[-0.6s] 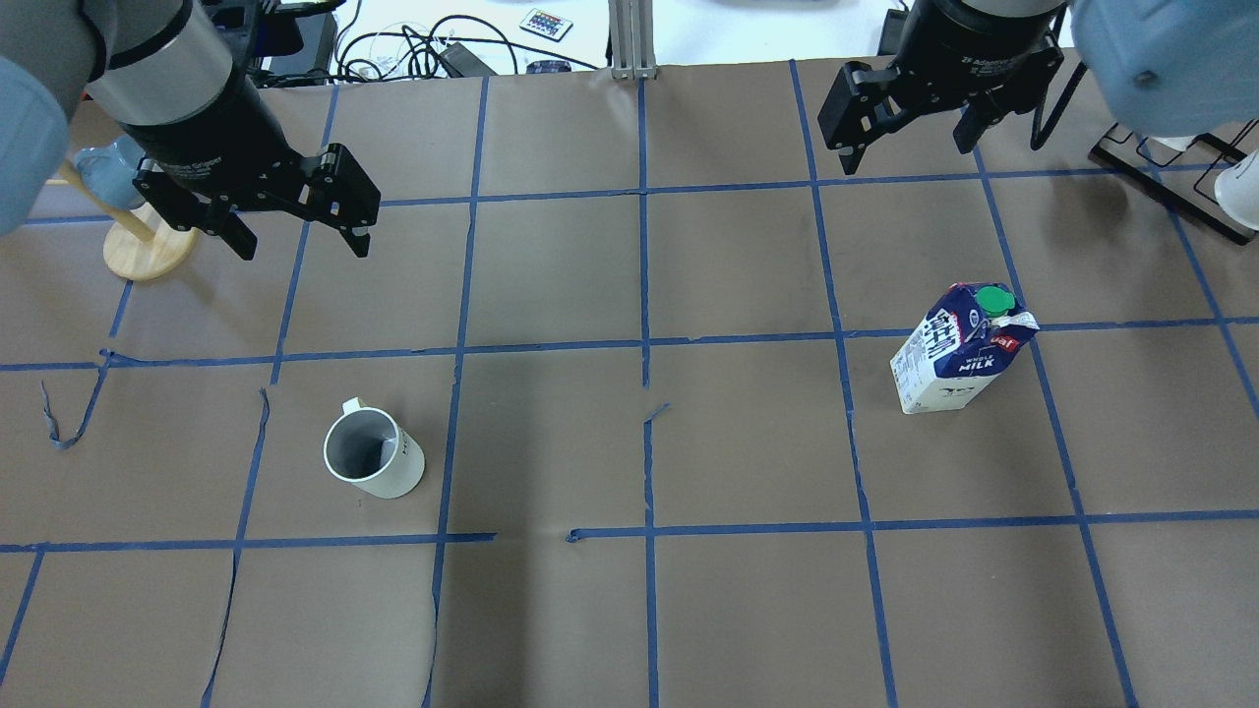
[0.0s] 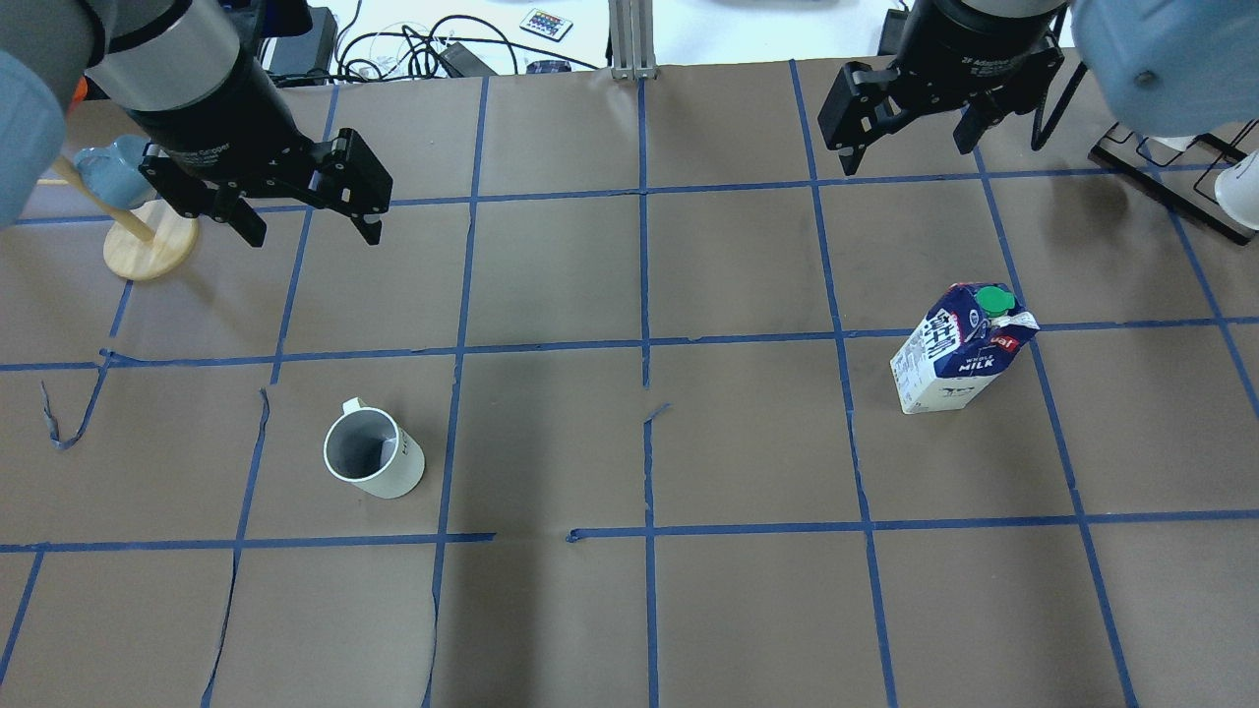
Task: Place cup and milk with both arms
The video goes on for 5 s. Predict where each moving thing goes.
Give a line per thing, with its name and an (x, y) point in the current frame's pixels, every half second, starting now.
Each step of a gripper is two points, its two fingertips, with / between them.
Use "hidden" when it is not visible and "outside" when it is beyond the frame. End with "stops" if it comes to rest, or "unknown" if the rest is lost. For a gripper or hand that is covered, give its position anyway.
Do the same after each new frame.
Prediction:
white mug: (374, 450) (374, 450) (374, 450) (374, 450) (374, 450) (374, 450) (380, 453) (388, 432) (435, 369) (518, 287) (611, 246)
robot's left gripper: (268, 241)/(374, 237) (264, 242)/(371, 239) (260, 244)/(367, 241) (260, 248)/(367, 245) (300, 313)/(395, 309) (361, 410)/(441, 408) (394, 453)/(440, 451) (415, 436)/(419, 436) (449, 353)/(452, 351) (548, 254)/(550, 252) (644, 217)/(646, 215)
robot's right gripper: (851, 165)/(955, 147) (851, 165)/(956, 147) (859, 165)/(963, 148) (861, 167)/(965, 148) (884, 174)/(987, 158) (952, 235)/(1044, 227) (968, 286)/(1052, 282) (953, 302)/(1036, 302) (952, 322)/(1026, 321) (962, 327)/(1003, 327) (971, 301)/(998, 300)

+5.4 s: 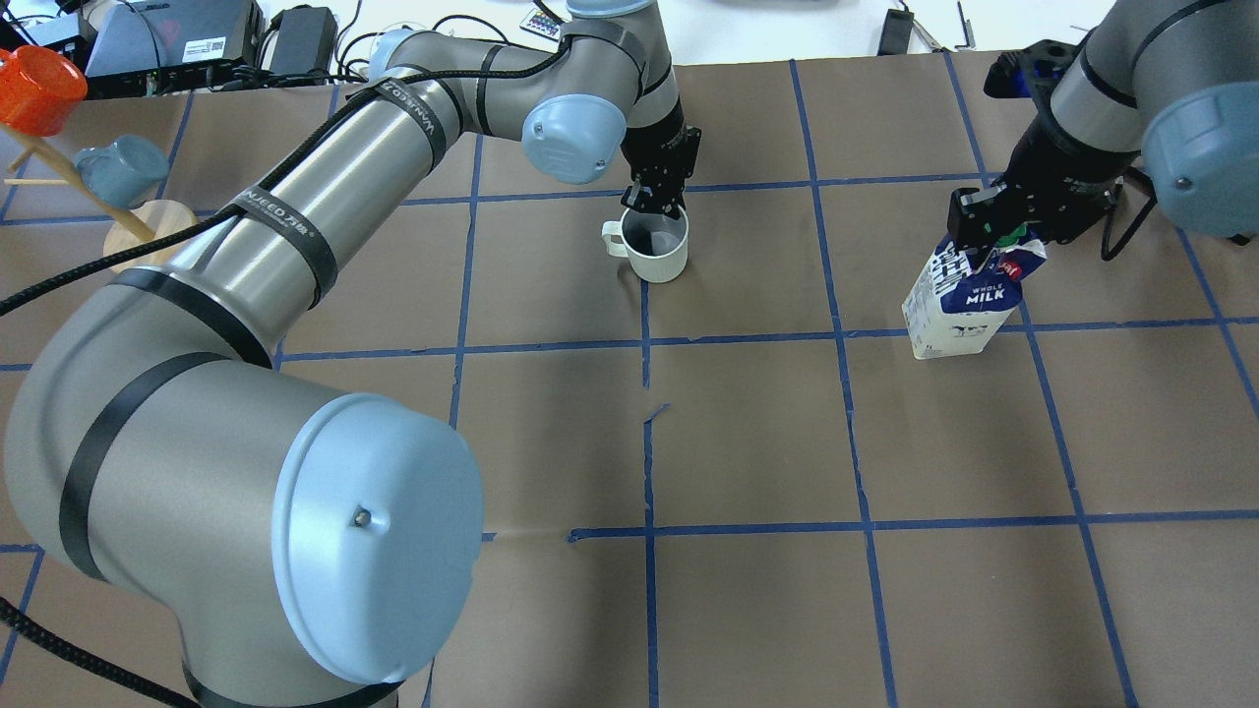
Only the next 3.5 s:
blue and white milk carton: (968, 293) (920, 241) (849, 203) (762, 203) (733, 210) (718, 222) stops
robot's left gripper: (673, 213)/(675, 210) (632, 195)/(658, 159) (526, 188)/(579, 153) (398, 228)/(473, 206) (356, 230)/(440, 225) (338, 204)/(433, 213) (327, 207)/(424, 216) (322, 207)/(420, 215)
robot's right gripper: (970, 262)/(996, 260) (954, 193)/(980, 191) (843, 161)/(868, 159) (751, 165)/(774, 164) (726, 178)/(748, 179) (711, 189)/(733, 190) (693, 191)/(752, 193) (707, 148)/(785, 147)

